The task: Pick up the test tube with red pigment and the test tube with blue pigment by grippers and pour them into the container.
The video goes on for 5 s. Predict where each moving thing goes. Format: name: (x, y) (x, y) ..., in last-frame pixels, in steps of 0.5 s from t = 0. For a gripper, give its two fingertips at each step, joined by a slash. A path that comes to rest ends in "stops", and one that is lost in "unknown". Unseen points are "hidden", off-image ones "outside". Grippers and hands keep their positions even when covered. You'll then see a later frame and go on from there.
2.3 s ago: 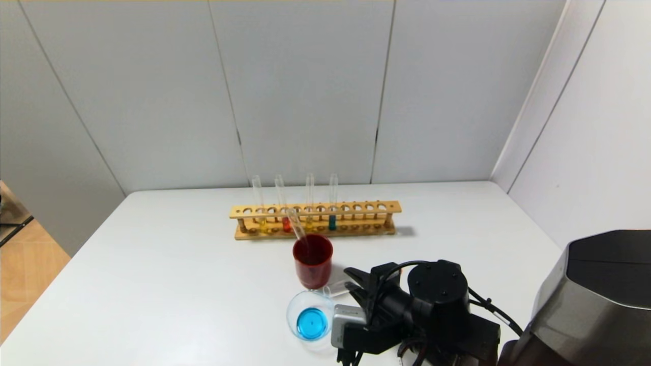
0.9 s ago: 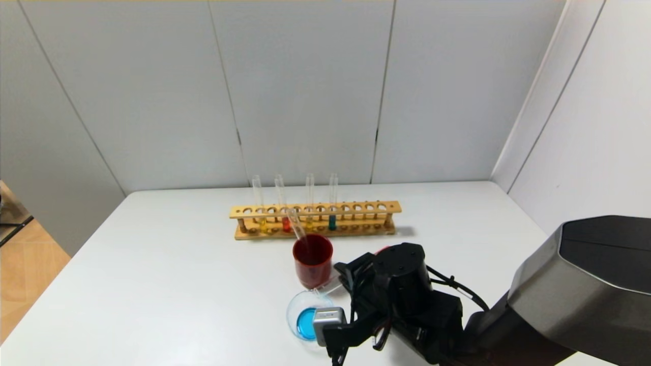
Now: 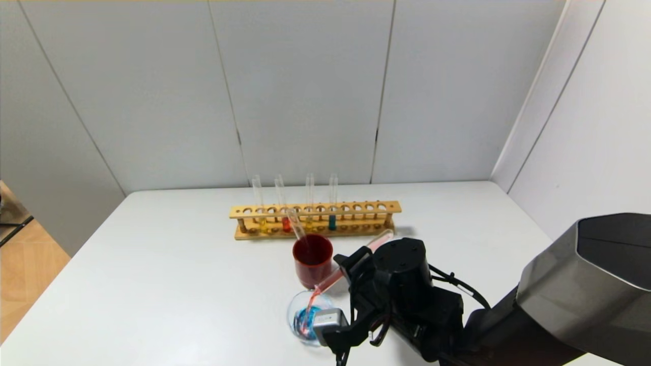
test tube with red pigment: (354, 261) (354, 263) (354, 263) (355, 261) (354, 257) (348, 252) (342, 249) (338, 249) (334, 249) (310, 226) (306, 228)
robot's right gripper: (342, 263)/(339, 256) (340, 269)/(337, 262) (341, 269)/(337, 263) (343, 265)/(339, 259) (343, 265)/(338, 260) (337, 257)/(332, 253) (332, 255)/(326, 250) (330, 253)/(325, 248) (321, 248)/(321, 240) (313, 196)/(322, 190) (308, 201)/(317, 197)

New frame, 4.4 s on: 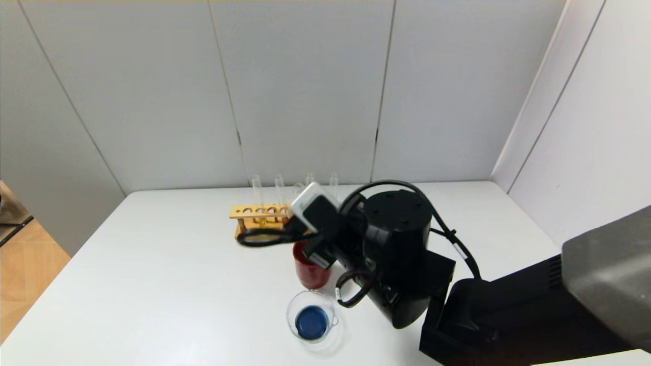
test tube with red pigment: (311, 226) (306, 228) (304, 231) (305, 235) (308, 241) stops
robot's right gripper: (311, 208)/(318, 201) (311, 195)/(320, 191) (298, 207)/(306, 203) (299, 211)/(306, 207) (304, 220)/(311, 216) (303, 219)/(312, 213) (293, 223)/(327, 204) (306, 176)/(354, 154) (481, 30)/(573, 4) outside outside

